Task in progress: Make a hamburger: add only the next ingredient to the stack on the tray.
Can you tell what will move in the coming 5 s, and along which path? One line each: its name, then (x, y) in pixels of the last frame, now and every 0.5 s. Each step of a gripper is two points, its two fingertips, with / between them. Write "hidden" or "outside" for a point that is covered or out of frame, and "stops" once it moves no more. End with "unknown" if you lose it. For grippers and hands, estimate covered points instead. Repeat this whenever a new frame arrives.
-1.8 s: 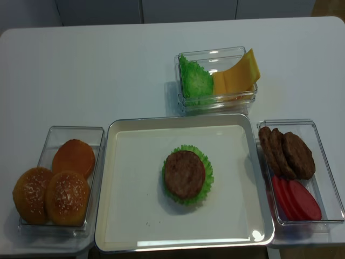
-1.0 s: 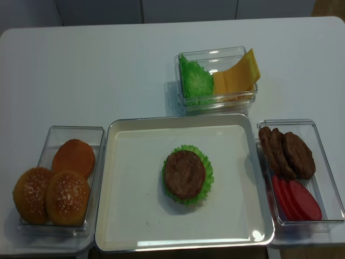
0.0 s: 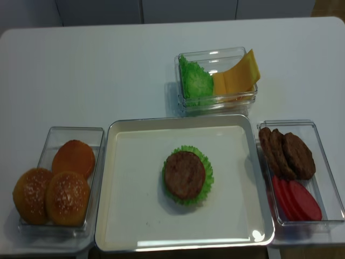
yellow cheese slice: (241, 75) (241, 75) (241, 75) (241, 75) (241, 75) (241, 75) (241, 75) (241, 74) (244, 70) (251, 63) (255, 58)
black robot gripper: outside outside (318, 119)/(321, 106) (271, 73)/(274, 62) (261, 69)/(268, 62) (252, 74)/(261, 69) (252, 76)/(257, 72) (253, 75)/(256, 71) (254, 67)/(257, 64) (256, 53)/(258, 51) (259, 39)/(261, 37)

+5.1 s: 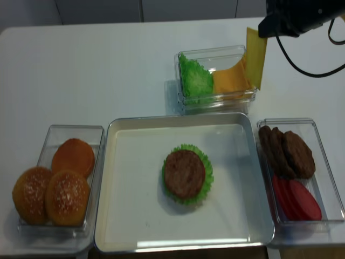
yellow cheese slice: (256, 58) (255, 59) (256, 56) (247, 62) (239, 77) (239, 90) (235, 99) (221, 111) (205, 125) (200, 130) (198, 136)
black robot gripper: (259, 37)/(262, 35) (259, 37)/(261, 35) (261, 32)/(264, 30) (252, 34)/(254, 32) (241, 48)/(244, 46) (238, 60)/(241, 58) (233, 69)/(235, 67) (216, 82)/(218, 80) (199, 96)/(202, 94) (192, 102)/(195, 100) (189, 111)/(192, 109)

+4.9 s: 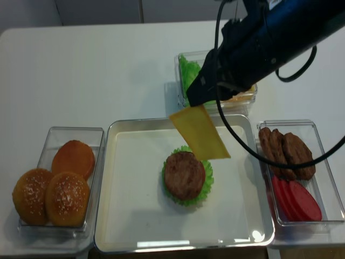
yellow cheese slice: (199, 133) (192, 146) (182, 160) (176, 174) (179, 191) (180, 196) stops
black robot gripper: (191, 106)/(194, 104) (181, 125)/(184, 122) (174, 140)/(177, 137) (170, 150)/(174, 147) (176, 149)/(181, 144) (180, 147)/(186, 142) (181, 146)/(188, 141) (189, 136)/(197, 136) (225, 140)/(234, 144) (281, 158)/(290, 162) outside

